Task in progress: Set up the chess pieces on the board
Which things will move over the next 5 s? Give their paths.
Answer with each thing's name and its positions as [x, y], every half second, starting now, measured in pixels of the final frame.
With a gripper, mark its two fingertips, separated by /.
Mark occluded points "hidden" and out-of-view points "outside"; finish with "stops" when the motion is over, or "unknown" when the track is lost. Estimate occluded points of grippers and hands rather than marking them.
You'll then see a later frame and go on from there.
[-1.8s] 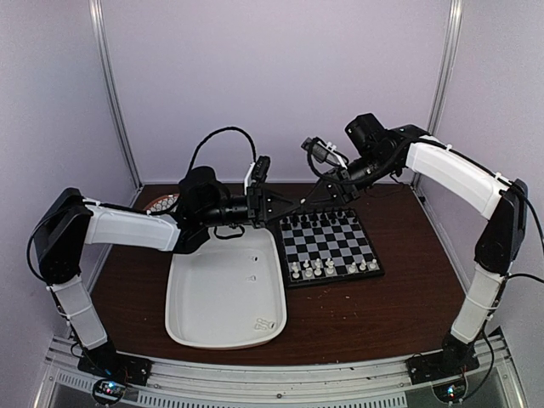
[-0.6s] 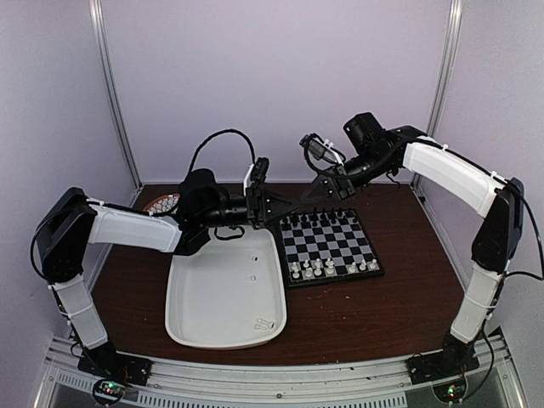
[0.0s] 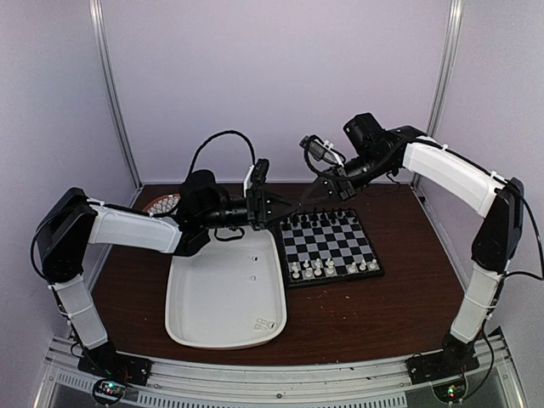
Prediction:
white pawn: hidden [309, 199] [337, 227] [342, 253] [340, 255] stops
robot's left gripper: [298, 207]/[298, 204] [289, 223]/[294, 217] [270, 233]/[278, 230] [265, 236]/[274, 233] [264, 237]/[272, 235] [263, 238]/[272, 236] [264, 238]/[272, 236] [255, 246]/[265, 244] [225, 266]/[236, 267] [235, 272]/[246, 271] [247, 253]/[257, 251]
robot's right gripper: [302, 203]/[301, 202] [313, 196]/[313, 195] [340, 225]/[340, 224] [344, 251]/[344, 250] [340, 256]/[341, 255] [338, 257]/[338, 255] [338, 259]/[339, 256] [339, 247]/[342, 238] [316, 234]/[319, 224] [296, 255]/[298, 247] [304, 249]/[306, 240]

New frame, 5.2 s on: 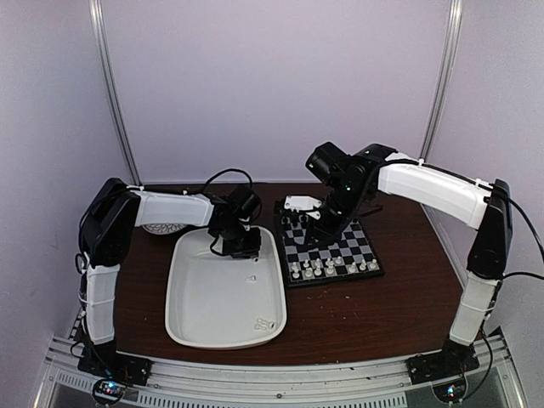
white pawn: [252, 258] [252, 258] hidden hidden hidden [261, 234] [262, 234] [261, 235] [261, 235] [261, 235] [269, 235]
robot's left gripper: [250, 256]/[257, 255] [248, 259]/[256, 258] [246, 262]/[253, 262] [245, 263]/[249, 264] [248, 237]/[251, 238] [256, 237]/[258, 238] [260, 238]/[262, 239] [259, 237]/[261, 238] [258, 239]/[261, 240] [258, 238]/[260, 239] [250, 234]/[261, 239]
robot's right gripper: [306, 248]/[307, 239] [306, 249]/[308, 240] [306, 248]/[307, 239] [306, 247]/[308, 238] [299, 232]/[302, 223] [265, 228]/[269, 226] [260, 228]/[262, 229] [261, 232]/[263, 233] [260, 233]/[262, 235] [260, 234]/[261, 235] [265, 236]/[265, 236]

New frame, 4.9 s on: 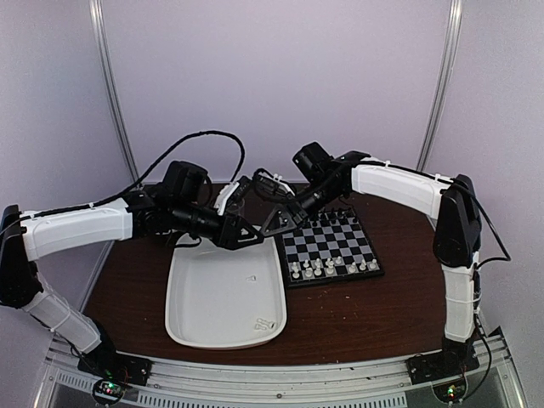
white pawn: [261, 235] [301, 238] [342, 242] [347, 247] [348, 253] [348, 256] stops
robot's left gripper: [254, 235]/[263, 239] [229, 227]/[254, 238] [212, 232]/[241, 241] [215, 232]/[242, 241] [216, 233]/[242, 241] [216, 233]/[242, 241] [216, 233]/[242, 241] [215, 234]/[242, 242] [229, 242]/[248, 249] [245, 271]/[254, 280] [254, 274]/[258, 282]
robot's right gripper: [262, 235]/[262, 236] [314, 224]/[315, 222] [344, 239]/[345, 238] [349, 247]/[350, 246] [349, 252]/[350, 251] [348, 254]/[349, 253] [348, 257]/[349, 255] [347, 259]/[351, 254] [346, 231]/[350, 224] [344, 241]/[347, 234] [345, 243]/[349, 236]

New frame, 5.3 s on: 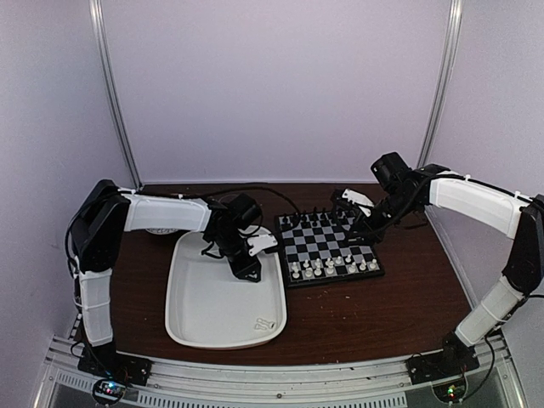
white pawn: hidden hidden hidden hidden hidden hidden hidden hidden [323, 204] [362, 233] [367, 246]
robot's left gripper: [255, 274]/[258, 281] [254, 277]/[256, 282] [250, 268]/[252, 271] [262, 185]/[266, 185] [267, 169]/[269, 168] [266, 157]/[267, 156] [268, 157]/[268, 155] [263, 172]/[267, 164] [232, 171]/[243, 167] [221, 179]/[235, 179] [218, 189]/[232, 189]
robot's right gripper: [345, 243]/[348, 236] [345, 244]/[348, 237] [344, 242]/[348, 235] [313, 188]/[317, 185] [268, 176]/[269, 183] [266, 166]/[265, 172] [267, 167]/[266, 169] [275, 177]/[274, 178] [324, 217]/[325, 215] [379, 232]/[378, 229] [379, 243]/[378, 241]

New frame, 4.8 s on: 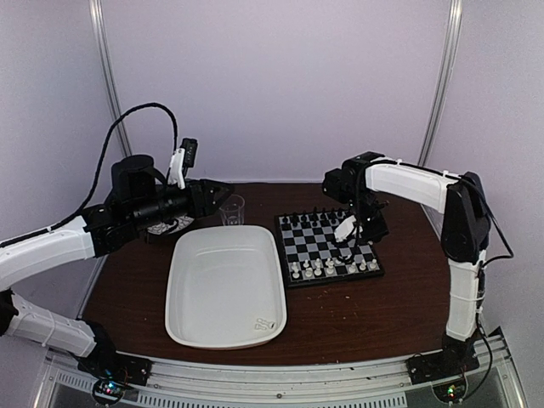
white pawn: [369, 242] [365, 250] [327, 223] [311, 229] [301, 234] [302, 234] hidden hidden [305, 215] [305, 210] [305, 209]
robot's left gripper: [219, 186]/[233, 187] [219, 190]/[233, 191] [235, 224]/[248, 224] [275, 237]/[282, 233] [295, 234]/[299, 230] [300, 231]/[302, 229] [302, 233]/[304, 230] [303, 229]/[304, 227] [302, 215]/[302, 214] [302, 212]/[302, 210] [302, 210]/[302, 208]
robot's right gripper: [379, 240]/[378, 238] [376, 245]/[376, 243] [334, 225]/[334, 223] [311, 234]/[310, 232] [309, 237]/[308, 235] [309, 237]/[309, 235] [310, 236]/[309, 234] [311, 237]/[310, 228] [326, 208]/[326, 205] [305, 205]/[304, 206] [304, 206]/[302, 208]

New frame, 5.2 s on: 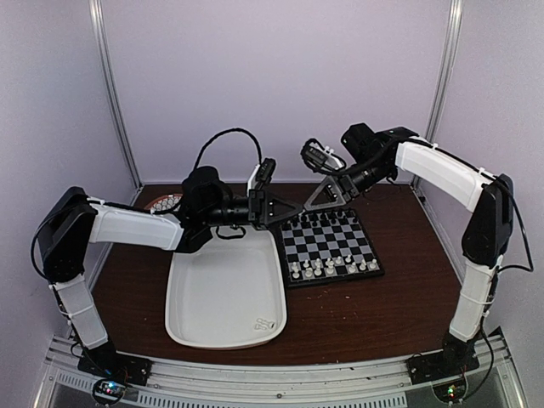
white pawn: [305, 209] [304, 208] [304, 208] [306, 209] [339, 223] [370, 243] [365, 254] [361, 257] stops
robot's left gripper: [301, 210]/[301, 208] [301, 208]/[301, 207] [301, 207]/[301, 206] [300, 208]/[300, 206] [267, 221]/[285, 216] [256, 229]/[278, 228] [255, 232]/[277, 230] [255, 232]/[277, 231] [255, 232]/[277, 231] [244, 242]/[269, 247] [223, 287]/[237, 297]
robot's right gripper: [306, 209]/[304, 210] [309, 206]/[307, 207] [306, 208]/[305, 208] [305, 209]/[305, 209] [348, 221]/[348, 219] [374, 242]/[374, 240] [367, 254]/[367, 253] [363, 256]/[363, 255] [362, 258]/[363, 254] [359, 236]/[361, 230] [331, 234]/[332, 226]

